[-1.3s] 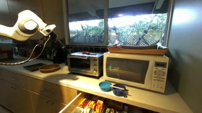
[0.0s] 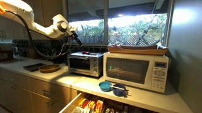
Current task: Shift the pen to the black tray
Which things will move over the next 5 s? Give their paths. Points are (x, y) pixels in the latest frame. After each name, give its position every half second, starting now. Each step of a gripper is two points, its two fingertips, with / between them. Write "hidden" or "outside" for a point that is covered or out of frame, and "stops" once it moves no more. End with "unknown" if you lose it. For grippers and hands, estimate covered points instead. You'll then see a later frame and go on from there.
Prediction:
dark pen: (91, 54) (91, 54) (91, 54) (91, 54) (91, 54) (91, 54) (91, 54) (91, 54) (91, 54) (90, 50) (82, 40)
gripper: (84, 47)/(82, 45) (84, 48)/(82, 46) (87, 50)/(85, 48) (88, 50)/(86, 49) (89, 54)/(88, 53) (91, 53)/(89, 52) (92, 54)/(91, 53) (91, 54)/(91, 54) (92, 54)/(92, 54) (92, 51)/(92, 51) (85, 39)/(85, 39)

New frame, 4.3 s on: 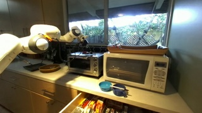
dark pen: (90, 54) (87, 44) (74, 36) (61, 38) (54, 38) (48, 39) (43, 40) (41, 42) (39, 44) (39, 49) (42, 57)
gripper: (92, 54)/(92, 54) (88, 43)/(88, 43) (77, 35)/(76, 35) (65, 38)/(64, 38) (66, 38)/(65, 38) (61, 39)/(60, 39) (41, 44)/(41, 44) (41, 44)/(41, 44) (41, 44)/(41, 44) (42, 49)/(41, 48) (46, 57)/(46, 56)

